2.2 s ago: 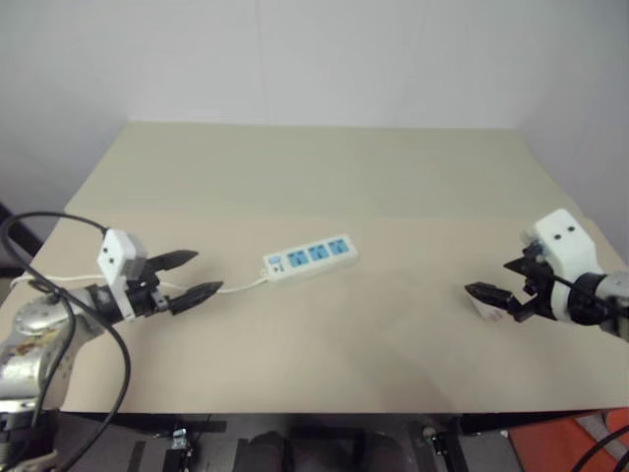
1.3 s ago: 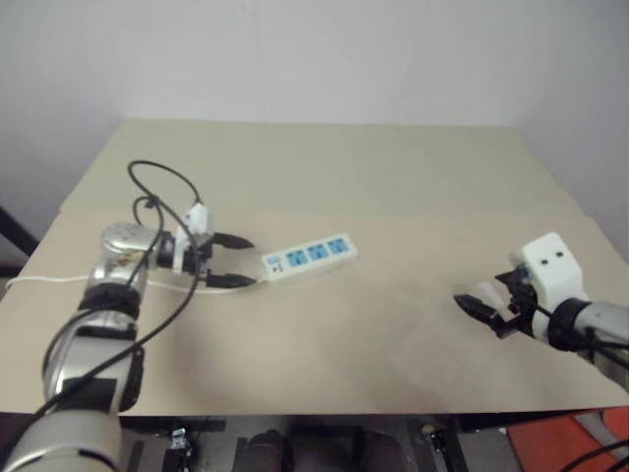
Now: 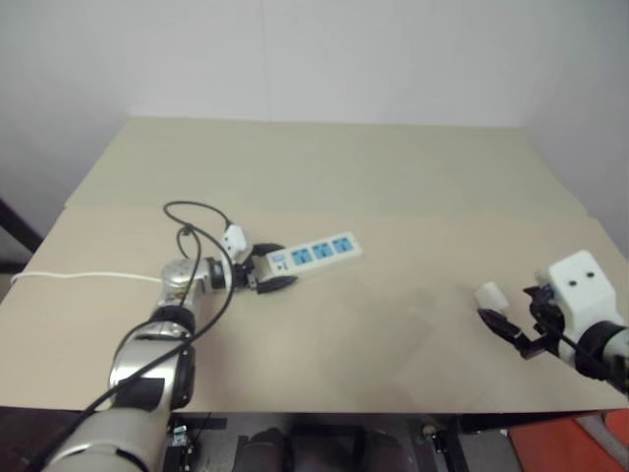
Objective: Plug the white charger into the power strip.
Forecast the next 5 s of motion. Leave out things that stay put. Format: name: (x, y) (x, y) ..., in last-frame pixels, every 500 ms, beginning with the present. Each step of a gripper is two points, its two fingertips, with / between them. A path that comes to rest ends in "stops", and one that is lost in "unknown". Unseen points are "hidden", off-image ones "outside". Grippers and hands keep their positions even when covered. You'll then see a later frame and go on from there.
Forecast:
white power strip with blue sockets: (314, 256) (317, 265) (323, 275) (332, 282) (339, 287) (339, 288) (338, 290) (341, 300) (343, 315) stops
white charger: (493, 300) (493, 300) (493, 300) (493, 300) (493, 300) (493, 300) (494, 298) (476, 283) (392, 261) (335, 272) (326, 280)
left gripper: (286, 247)/(298, 278) (287, 256)/(298, 284) (293, 263)/(301, 293) (301, 267)/(308, 299) (309, 271)/(313, 304) (308, 272)/(313, 304) (308, 274)/(313, 306) (310, 281)/(313, 316) (312, 293)/(314, 329) (311, 298)/(316, 333) (309, 299)/(314, 336)
right gripper: (523, 289)/(477, 310) (521, 285)/(474, 305) (512, 279)/(473, 296) (494, 272)/(474, 285) (478, 271)/(473, 280) (476, 282)/(471, 292) (477, 285)/(472, 295) (464, 271)/(456, 281) (393, 243)/(377, 257) (332, 254)/(322, 272) (322, 264)/(314, 283)

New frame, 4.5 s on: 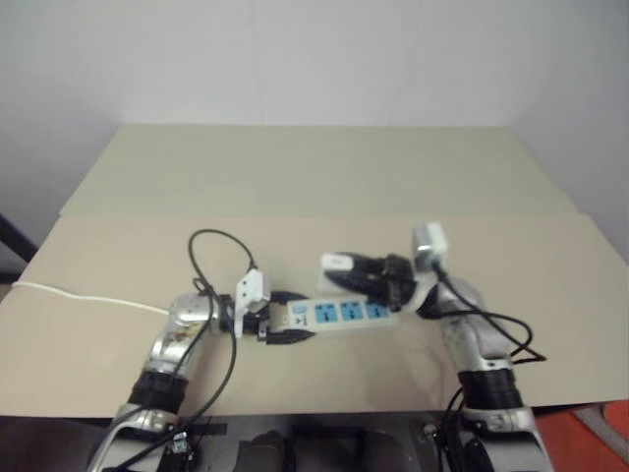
white power strip with blue sockets: (342, 315) (340, 317) (339, 319) (340, 320) (340, 320) (340, 321) (338, 321) (338, 322) stops
white charger: (335, 272) (326, 280) (321, 287) (321, 292) (321, 296) (320, 298) stops
right gripper: (332, 254)/(322, 272) (322, 264)/(314, 283) (317, 272)/(309, 292) (317, 277)/(310, 296) (318, 282)/(310, 301) (317, 285)/(309, 303) (312, 286)/(305, 305) (312, 287)/(306, 306) (314, 287)/(307, 307) (321, 286)/(314, 309) (343, 290)/(338, 320)

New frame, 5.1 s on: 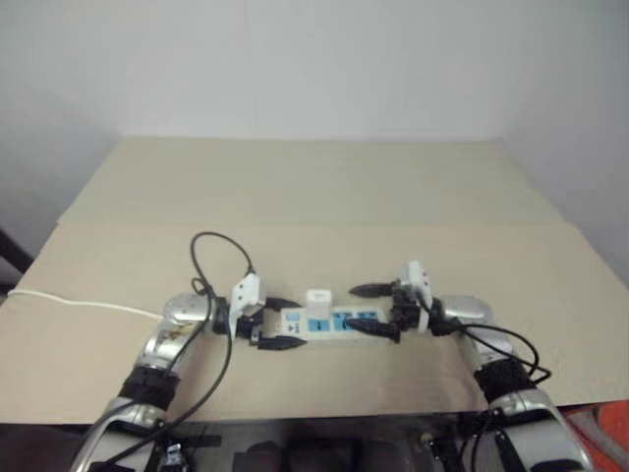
left gripper: (302, 306)/(308, 341) (301, 301)/(307, 337) (302, 298)/(308, 335) (304, 298)/(310, 335) (305, 299)/(311, 336) (304, 300)/(309, 336) (302, 300)/(308, 337) (302, 300)/(308, 337) (306, 296)/(312, 336) (309, 293)/(315, 336) (285, 286)/(286, 332)
right gripper: (348, 291)/(343, 322) (344, 283)/(339, 315) (335, 273)/(328, 307) (325, 275)/(316, 301) (322, 281)/(314, 301) (320, 284)/(313, 303) (318, 286)/(312, 306) (320, 286)/(314, 308) (330, 282)/(326, 311) (340, 278)/(337, 313) (379, 277)/(375, 315)

